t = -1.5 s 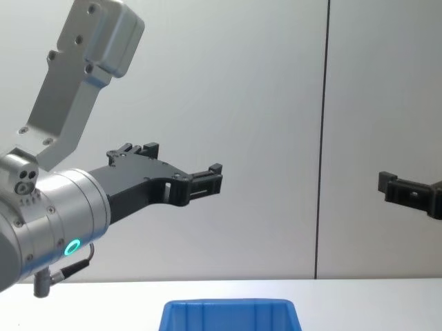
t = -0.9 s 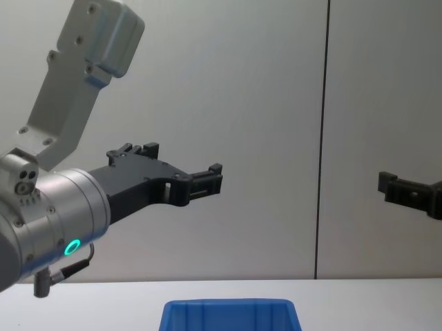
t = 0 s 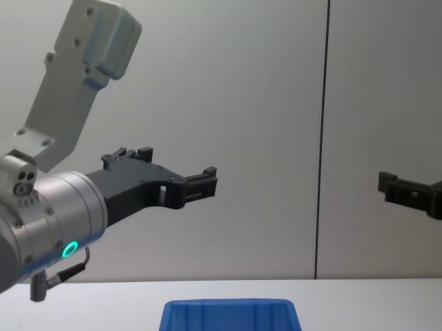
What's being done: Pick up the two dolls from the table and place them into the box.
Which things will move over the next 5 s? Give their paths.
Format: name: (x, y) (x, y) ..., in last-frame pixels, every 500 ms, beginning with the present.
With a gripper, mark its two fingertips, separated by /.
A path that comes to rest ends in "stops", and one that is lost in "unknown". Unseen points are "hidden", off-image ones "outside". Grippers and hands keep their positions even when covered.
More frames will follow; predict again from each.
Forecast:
brown toy lion: hidden hidden hidden hidden hidden hidden hidden hidden hidden (90, 321) (115, 271)
robot's left gripper: (149, 155)/(208, 175) (122, 182)/(183, 197) (95, 228)/(158, 238) (76, 280)/(140, 288) (63, 325)/(129, 329) outside outside outside outside outside (96, 278)/(118, 284)

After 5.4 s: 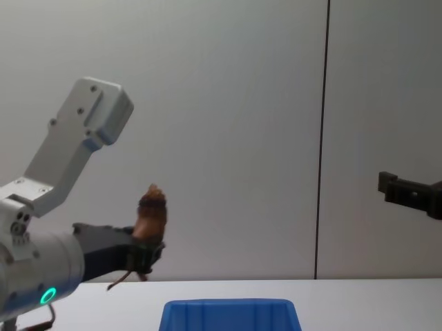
robot's left gripper: (131, 236)/(152, 243) (178, 221)/(201, 231) (194, 230)/(239, 251) (159, 233)/(210, 257) (102, 229)/(157, 254) (40, 221)/(99, 246) (12, 216)/(74, 242) (4, 215)/(67, 241) stops
robot's right gripper: (388, 184)/outside (388, 184)/outside (388, 184)/outside (388, 184)/outside (397, 203)/outside (424, 265)/outside (432, 320)/outside outside outside outside outside

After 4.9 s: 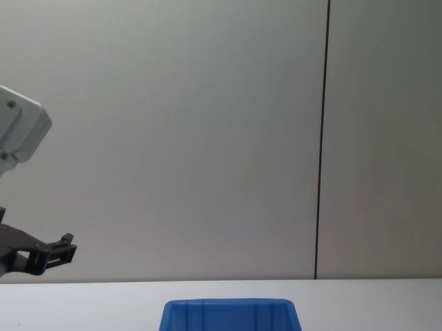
round blue toy: hidden (407, 330) (337, 303) (281, 281) hidden hidden hidden hidden hidden hidden hidden
robot's right gripper: outside outside (354, 272)/(360, 270) (281, 282)/(298, 274) (276, 299)/(316, 279) (328, 316)/(382, 293) outside outside outside outside outside

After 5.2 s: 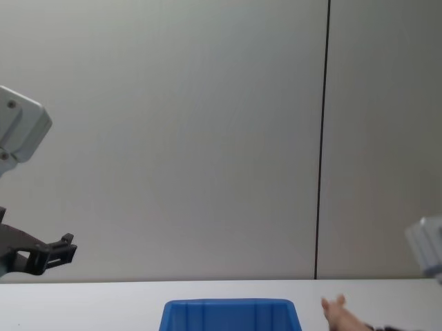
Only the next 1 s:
pink toy pig: (347, 326) (303, 263) hidden
robot's right gripper: outside (299, 281)/(320, 273) (236, 270)/(281, 251)

